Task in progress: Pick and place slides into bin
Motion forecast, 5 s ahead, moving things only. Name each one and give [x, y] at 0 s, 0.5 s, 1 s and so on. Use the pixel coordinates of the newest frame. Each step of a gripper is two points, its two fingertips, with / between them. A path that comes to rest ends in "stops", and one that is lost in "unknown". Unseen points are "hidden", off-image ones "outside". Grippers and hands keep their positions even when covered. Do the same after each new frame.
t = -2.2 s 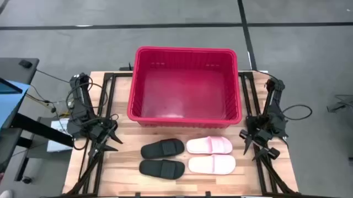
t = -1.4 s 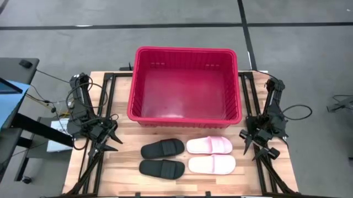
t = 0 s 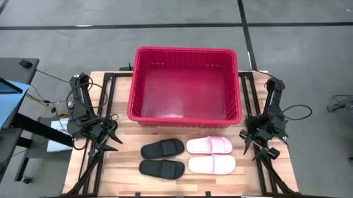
robot's left gripper: [123, 144]/[119, 151] [124, 143]/[120, 150] [127, 132]/[124, 138] [114, 133]/[108, 139] [111, 135]/[108, 145] [132, 152]/[129, 160] [141, 160]/[137, 167] [139, 154]/[134, 157] [138, 154]/[134, 156] [141, 151]/[139, 152] [142, 147]/[137, 148]

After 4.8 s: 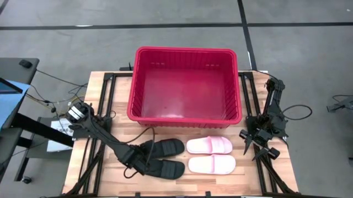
black slide sandal: [163, 148] [161, 151] [162, 151] [160, 151] [159, 151] [162, 153] [167, 143] [169, 114] [164, 79] [156, 70] [156, 76]
robot's left gripper: [143, 148]/[139, 150] [144, 145]/[139, 147] [145, 150]/[140, 151] [142, 152]/[141, 152] [138, 155]/[138, 155] [138, 160]/[138, 160] [148, 160]/[148, 160] [157, 138]/[157, 138] [159, 104]/[159, 104] [150, 90]/[150, 90] [148, 94]/[148, 94]

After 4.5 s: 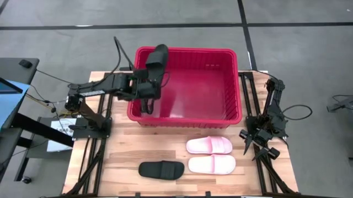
black slide sandal: [156, 70] [156, 76] [156, 82] [156, 87] [157, 89] stops
robot's left gripper: [150, 90]/[150, 90] [148, 94]/[148, 94] [151, 98]/[151, 98] [152, 99]/[152, 99] [151, 101]/[151, 101] [152, 99]/[152, 101] [151, 98]/[151, 103] [149, 90]/[147, 97] [162, 95]/[159, 102] [138, 116]/[131, 123] [116, 150]/[107, 157]

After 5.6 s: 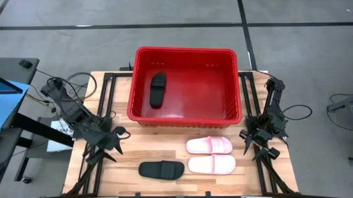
robot's left gripper: [123, 155]/[117, 161] [127, 163]/[120, 169] [133, 161]/[126, 164] [129, 171]/[124, 170] [137, 167]/[132, 165] [142, 169]/[137, 168] [146, 169]/[140, 168] [144, 169]/[139, 168] [146, 167]/[140, 166] [143, 166]/[142, 166] [141, 168]/[140, 168]

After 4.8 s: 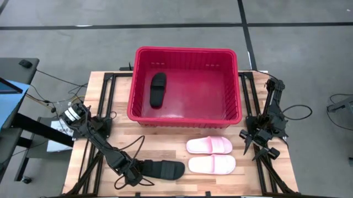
black slide sandal: [163, 170] [156, 167] [151, 161] [154, 143] [168, 107] [174, 78] [178, 67] [176, 75] [174, 83] [173, 87] [174, 88]
robot's left gripper: [142, 166]/[142, 166] [135, 171]/[135, 171] [123, 176]/[123, 176] [128, 160]/[128, 160] [154, 129]/[154, 129] [166, 100]/[166, 101] [175, 86]/[175, 86] [174, 90]/[174, 90] [171, 96]/[171, 96] [172, 100]/[172, 100] [172, 101]/[172, 101]

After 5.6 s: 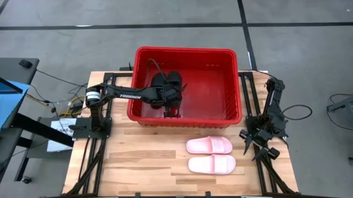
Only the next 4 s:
robot's left gripper: [173, 102]/[173, 102] [173, 101]/[173, 102] [172, 101]/[172, 102] [172, 101]/[172, 102] [172, 100]/[172, 105] [171, 100]/[171, 104] [172, 92]/[172, 97] [177, 77]/[177, 82] [157, 68]/[157, 75]

